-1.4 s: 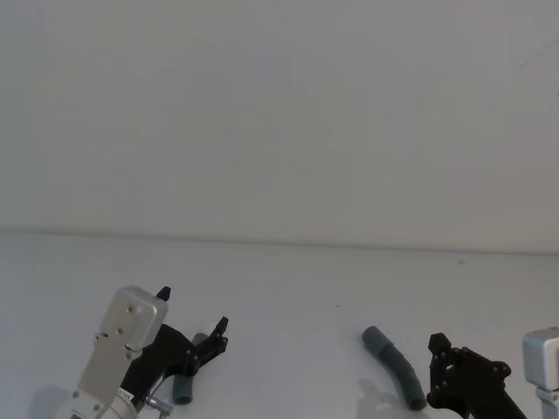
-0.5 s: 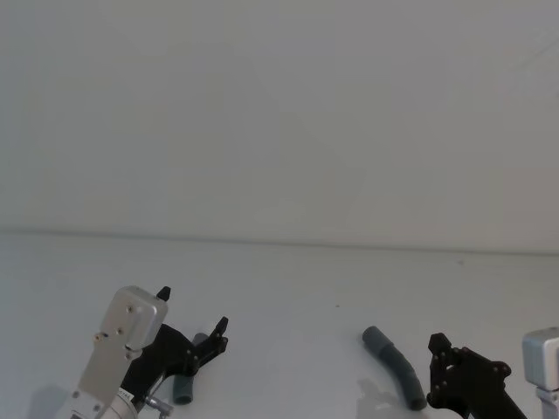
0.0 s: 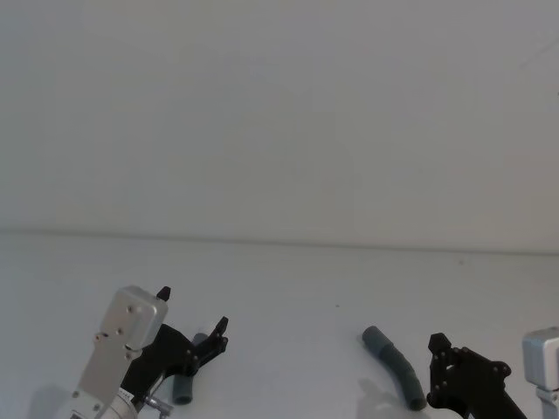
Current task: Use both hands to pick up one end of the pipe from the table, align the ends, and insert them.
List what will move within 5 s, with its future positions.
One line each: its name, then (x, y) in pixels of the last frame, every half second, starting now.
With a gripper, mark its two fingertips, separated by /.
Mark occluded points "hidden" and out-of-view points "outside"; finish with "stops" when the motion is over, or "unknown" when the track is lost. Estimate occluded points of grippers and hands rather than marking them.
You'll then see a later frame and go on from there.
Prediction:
robot's left gripper: (171, 290)/(226, 321) (171, 290)/(226, 321) (161, 302)/(216, 328) (150, 323)/(205, 343) (153, 332)/(206, 351) (156, 340)/(209, 355) (162, 337)/(214, 352) (166, 335)/(216, 351) (165, 338)/(215, 353) (166, 340)/(215, 356) (175, 343)/(211, 355)

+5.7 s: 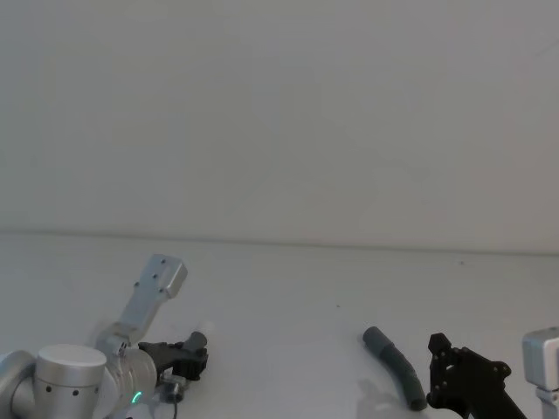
robot's right gripper: (431, 337)/(433, 336) (419, 337)/(441, 331) (398, 342)/(445, 328) (363, 357)/(416, 334) (349, 349)/(397, 325) (358, 332)/(407, 313) (365, 335)/(414, 319) (370, 352)/(417, 334) (375, 365)/(422, 347) (377, 370)/(424, 352) (385, 368)/(416, 357)

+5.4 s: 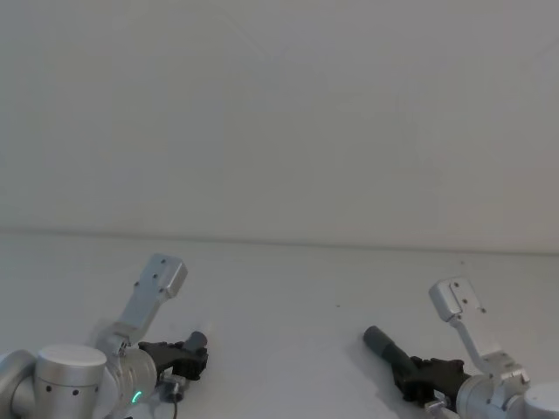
gray hose with white connector: (188, 361) (188, 361) (200, 359) (221, 359) (242, 359) (262, 366) (271, 390) (277, 399) (286, 402) (293, 408) (299, 411)
gray hose with open socket: (400, 364) (401, 363) (399, 361) (413, 376) (427, 392) (440, 405) (445, 411) (447, 417) (451, 417) stops
robot's left gripper: (186, 348)/(202, 353) (187, 348)/(203, 353) (204, 344)/(219, 351) (229, 330)/(242, 341) (256, 330)/(267, 345) (278, 351)/(286, 370) (292, 384)/(297, 406) (296, 387)/(300, 409) (307, 392)/(310, 414) (314, 398)/outside (320, 402)/outside
robot's right gripper: (394, 366)/(409, 360) (397, 365)/(407, 361) (393, 364)/(403, 360) (402, 372)/(410, 364) (423, 396)/(430, 385) (437, 416)/(443, 403) outside/(446, 408) outside outside stops

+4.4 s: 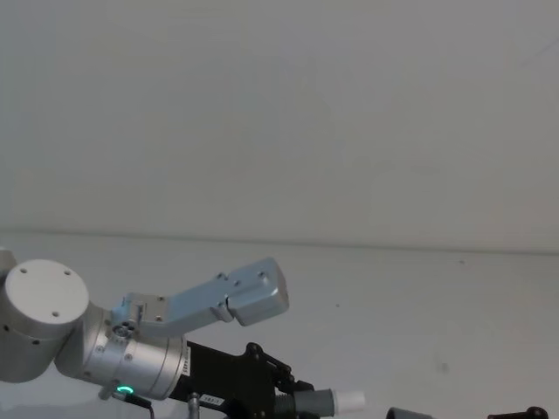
gray hose with white connector: (292, 407) (298, 410) (306, 411) (312, 412) (313, 413) (314, 413) (315, 414) (313, 413) stops
gray hose with open socket: (453, 417) (453, 417) (453, 417) (453, 417) (453, 417) (453, 417) (453, 417) (450, 417) (447, 417) (444, 417) (441, 417)
robot's left gripper: (312, 397)/outside (319, 402)/outside (326, 403)/outside (332, 404)/outside stops

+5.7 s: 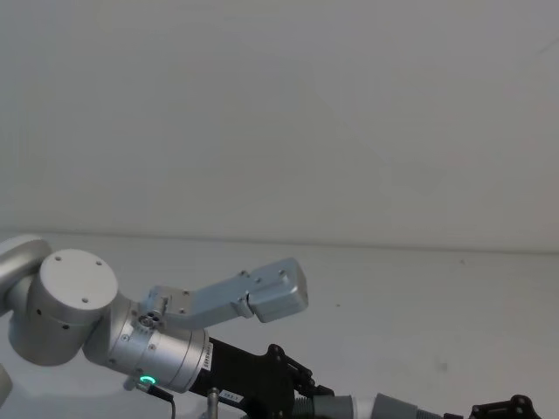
gray hose with white connector: (311, 411) (308, 413) (306, 416) (305, 416) (307, 417) (309, 417) (307, 417) (304, 417) (299, 417) (295, 417) (292, 417)
robot's left gripper: (333, 402)/outside (330, 405)/outside (327, 410)/outside (327, 411)/outside (328, 413)/outside (332, 417)/outside outside outside outside (313, 416)/outside (307, 410)/outside

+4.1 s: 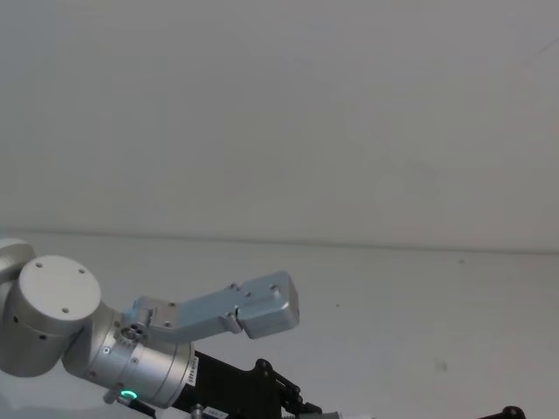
gray hose with white connector: (298, 417) (294, 417) (291, 417) (289, 417) (289, 417) (281, 417) (273, 417) stops
robot's left gripper: outside (311, 414)/outside (307, 410)/outside (311, 412)/outside (313, 417)/outside (303, 417)/outside (293, 416)/outside (294, 415)/outside (290, 404)/outside (291, 402)/outside (293, 407)/outside

